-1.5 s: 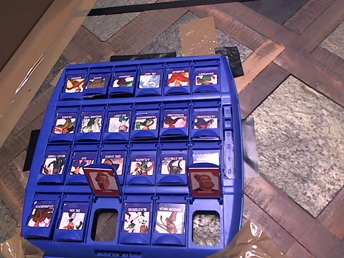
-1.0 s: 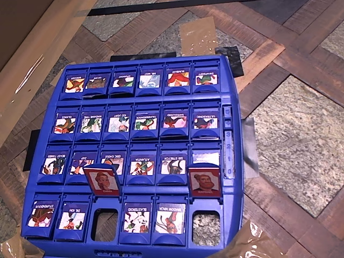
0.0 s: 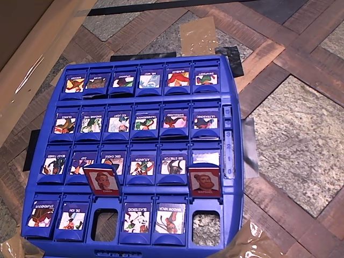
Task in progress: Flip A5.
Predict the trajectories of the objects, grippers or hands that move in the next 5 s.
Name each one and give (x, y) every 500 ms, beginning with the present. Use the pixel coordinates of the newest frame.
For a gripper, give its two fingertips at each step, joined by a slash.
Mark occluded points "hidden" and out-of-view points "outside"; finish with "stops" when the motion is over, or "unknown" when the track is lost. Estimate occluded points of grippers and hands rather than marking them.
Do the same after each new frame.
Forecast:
blue Raphael character flip tile: (205, 181) (205, 181) (205, 181) (205, 181) (205, 181) (205, 181) (205, 181) (205, 189) (206, 222) stops
red robot gripper: outside outside outside outside (150, 24)/(140, 21) (183, 69)/(174, 65) (192, 126)/(183, 123) (203, 160)/(194, 156) (202, 174)/(193, 171) (199, 138)/(190, 134) (171, 68)/(162, 62)

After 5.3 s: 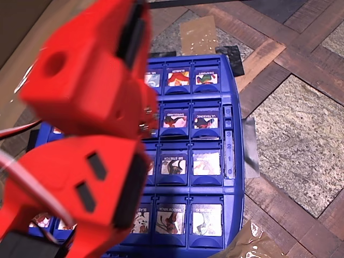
red robot gripper: (144, 12)/(134, 5) (47, 4)/(38, 4) outside (2, 26)/(0, 32) outside outside outside outside outside outside outside

